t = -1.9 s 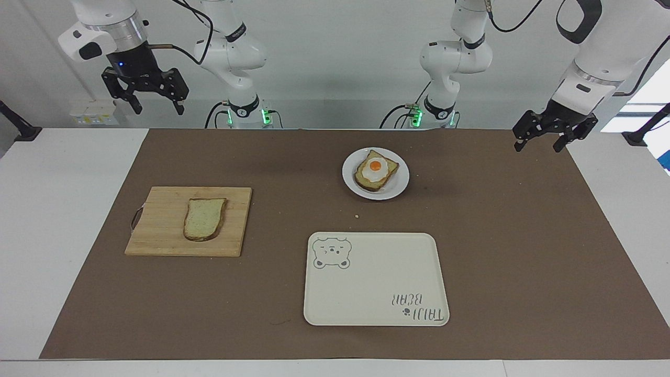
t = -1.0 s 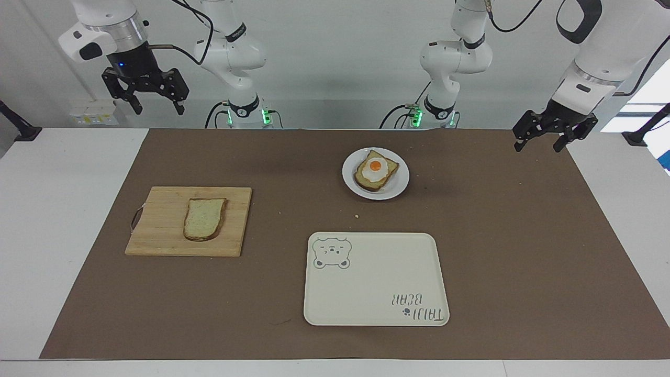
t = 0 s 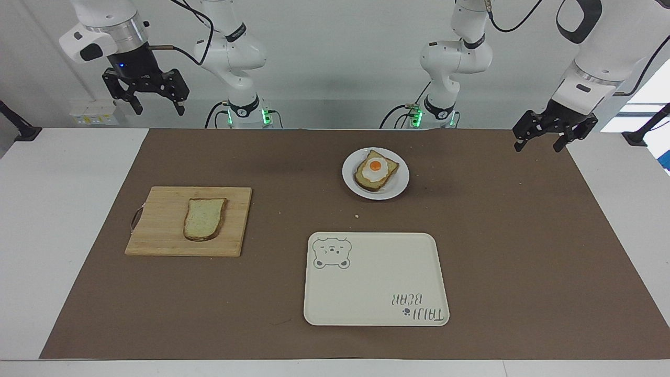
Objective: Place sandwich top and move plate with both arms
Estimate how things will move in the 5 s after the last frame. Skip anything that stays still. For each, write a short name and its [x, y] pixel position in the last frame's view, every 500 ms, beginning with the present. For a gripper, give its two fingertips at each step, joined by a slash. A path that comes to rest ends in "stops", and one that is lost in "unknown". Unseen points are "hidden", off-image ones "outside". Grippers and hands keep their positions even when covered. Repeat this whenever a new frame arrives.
robot's left gripper: [519, 148]/[555, 148] [519, 148]/[555, 148] [519, 148]/[555, 148] [519, 148]/[555, 148] [519, 148]/[555, 148] [519, 148]/[555, 148] [506, 144]/[542, 147] [481, 146]/[511, 153] stops
robot's right gripper: [141, 112]/[180, 113] [141, 112]/[180, 113] [141, 112]/[180, 113] [141, 112]/[180, 113] [140, 111]/[179, 112] [140, 111]/[179, 113] [137, 111]/[176, 113] [137, 112]/[175, 113] [137, 134]/[174, 135] [148, 164]/[183, 162] [149, 196]/[182, 193]

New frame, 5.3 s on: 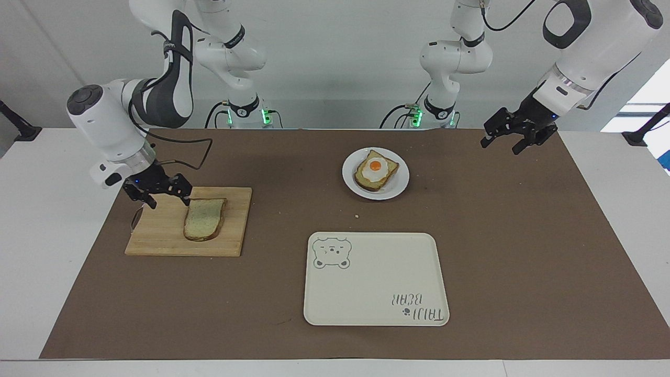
plain bread slice: [205, 219] [205, 219] [205, 219] [205, 219] [205, 219] [205, 219] [204, 214] [201, 203] [217, 186] [256, 180] [291, 176]
robot's right gripper: [156, 206]/[187, 203] [167, 218]/[196, 213] [173, 220]/[200, 214] [178, 219]/[201, 215] [187, 219]/[197, 217] [189, 218]/[191, 217] [188, 217]/[189, 217] [183, 200]/[185, 199] [200, 186]/[201, 185] [235, 181]/[237, 181] [269, 175]/[270, 175]

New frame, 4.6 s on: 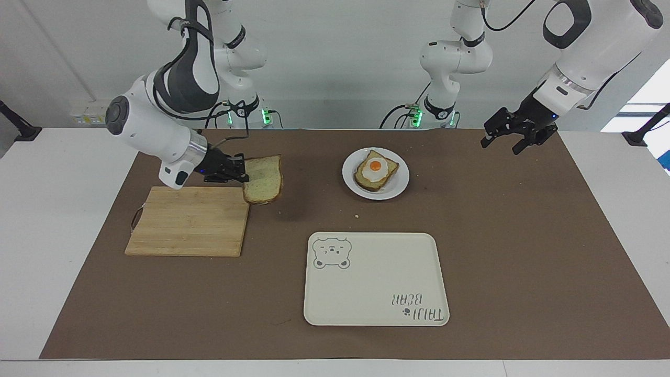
plain bread slice: [263, 179] [297, 175] [338, 167] [368, 158] [378, 161] [380, 166] stops
robot's left gripper: [485, 145]/[514, 151] [485, 145]/[514, 151] [485, 145]/[514, 151] [485, 145]/[514, 151] [485, 145]/[514, 151] [485, 145]/[514, 151] [485, 145]/[514, 151] [488, 139]/[518, 146] [478, 145]/[508, 151] [448, 164]/[473, 173] [423, 173]/[442, 184]
robot's right gripper: [244, 180]/[245, 180] [275, 175]/[276, 174] [321, 167]/[322, 166] [353, 158]/[354, 157] [362, 160]/[364, 159] [364, 165]/[365, 165] [361, 167]/[363, 167] [349, 174]/[367, 169] [315, 179]/[343, 171] [278, 181]/[310, 175] [242, 161]/[276, 157]

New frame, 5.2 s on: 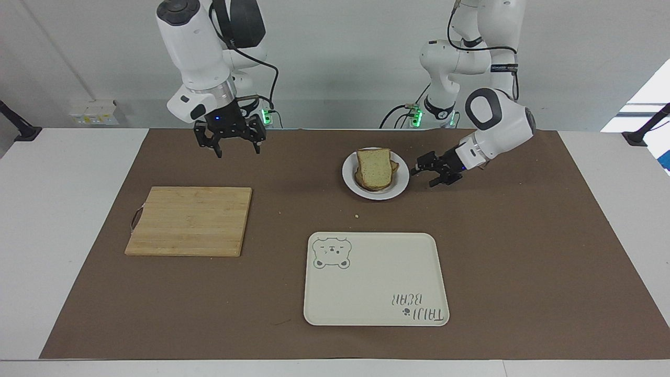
plain bread slice: [375, 169] [375, 169] [373, 168] [369, 168] [374, 173] [376, 198] [378, 234] [372, 254] [372, 260] stops
white round plate: [376, 174] [376, 174] [375, 174] [371, 173] [376, 178] [378, 204] [381, 240] [376, 259] [375, 265] stops
bread slice with fried egg: [376, 171] [376, 171] [375, 170] [371, 170] [376, 175] [377, 200] [379, 235] [374, 256] [373, 262] stops
robot's left gripper: [412, 174]/[429, 185] [396, 174]/[411, 183] [399, 178]/[402, 180] [398, 175]/[399, 175] [406, 180]/[406, 180] [411, 205]/[412, 206] [418, 240]/[418, 240] [407, 259]/[408, 259] [408, 259]/[415, 264] [439, 251]/[459, 257] [480, 233]/[507, 237]
robot's right gripper: [220, 155]/[256, 151] [180, 145]/[216, 145] [156, 128]/[195, 130] [150, 128]/[189, 129] [148, 122]/[188, 123] stops

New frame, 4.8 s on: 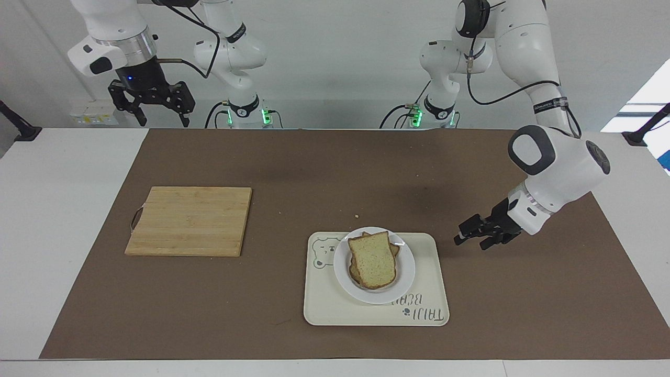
robot's left gripper: [459, 242]/[482, 246] [512, 214]/[544, 214] [529, 166]/[564, 165] [524, 141]/[561, 140] [521, 140]/[557, 140] [517, 136]/[553, 136] [515, 134]/[551, 134] stops

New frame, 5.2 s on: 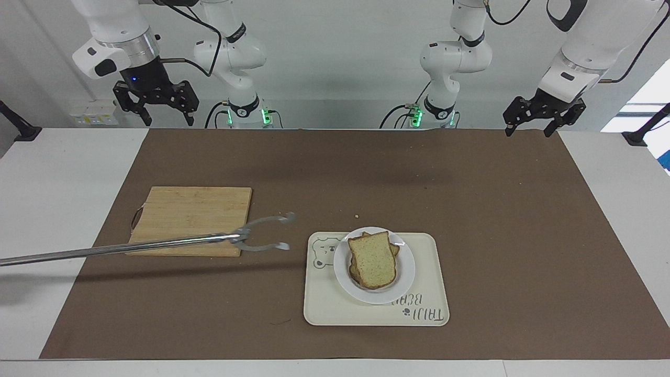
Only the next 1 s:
green-handled metal grabber: [142, 246] [194, 252] [189, 256]

